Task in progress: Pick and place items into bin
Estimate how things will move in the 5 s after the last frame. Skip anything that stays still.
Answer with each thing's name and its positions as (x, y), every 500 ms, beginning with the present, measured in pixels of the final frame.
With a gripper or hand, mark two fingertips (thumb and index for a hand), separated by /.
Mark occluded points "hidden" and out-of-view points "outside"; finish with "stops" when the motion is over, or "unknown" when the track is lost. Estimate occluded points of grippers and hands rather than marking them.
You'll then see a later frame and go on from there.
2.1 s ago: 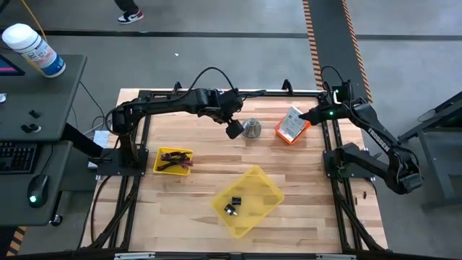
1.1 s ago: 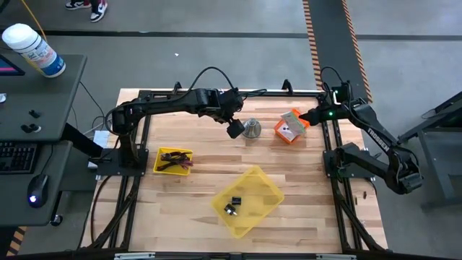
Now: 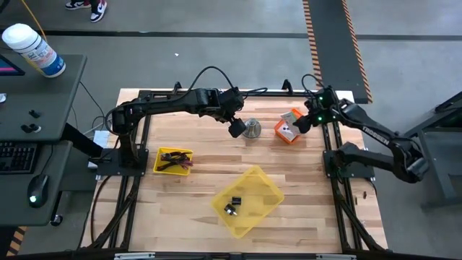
small white packet: (292, 121) (297, 119) (301, 117) (302, 117) (301, 117) (298, 117) (294, 117) (293, 118) (292, 121) (291, 124) (292, 127)
robot's right gripper: (293, 124)/(298, 120) (294, 123)/(296, 122) (297, 120)/(298, 120) (306, 118)/(307, 119) (306, 116)/(307, 116) (303, 118)/(304, 119) (299, 119)/(300, 120) (298, 122)/(299, 122) stops

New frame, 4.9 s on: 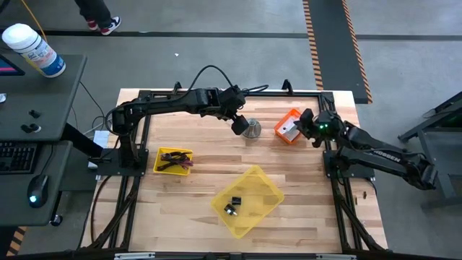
robot's left gripper: (236, 109)/(244, 120) (238, 108)/(246, 119) (238, 108)/(246, 119) (238, 108)/(246, 119) (239, 117)/(244, 124) (243, 128)/(244, 129) (246, 132)/(246, 132) stops
robot's right gripper: (294, 123)/(296, 127) (301, 126)/(304, 131) (300, 129)/(303, 133) (298, 127)/(301, 131) (298, 126)/(299, 126) (307, 125)/(307, 125) (304, 119)/(304, 119) (299, 131)/(299, 131) (295, 142)/(295, 142) (291, 146)/(291, 146) (290, 150)/(290, 150)

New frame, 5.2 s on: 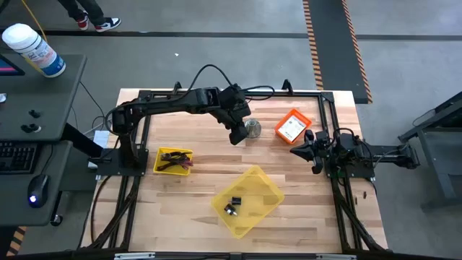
robot's left gripper: (248, 134)/(248, 134) (248, 133)/(248, 133) (220, 129)/(220, 129) (191, 142)/(191, 142) (183, 139)/(183, 139) (184, 139)/(184, 139) (183, 146)/(183, 146) (182, 154)/(182, 154) stops

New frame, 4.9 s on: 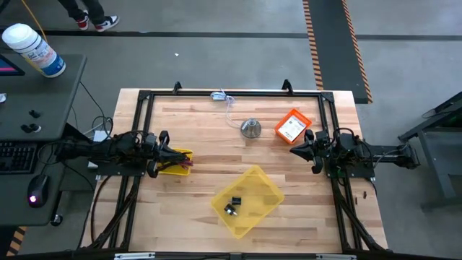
human hand: outside outside outside outside outside outside outside outside (13, 170)/(26, 166) (33, 180)/(45, 177) (33, 183)/(45, 180)

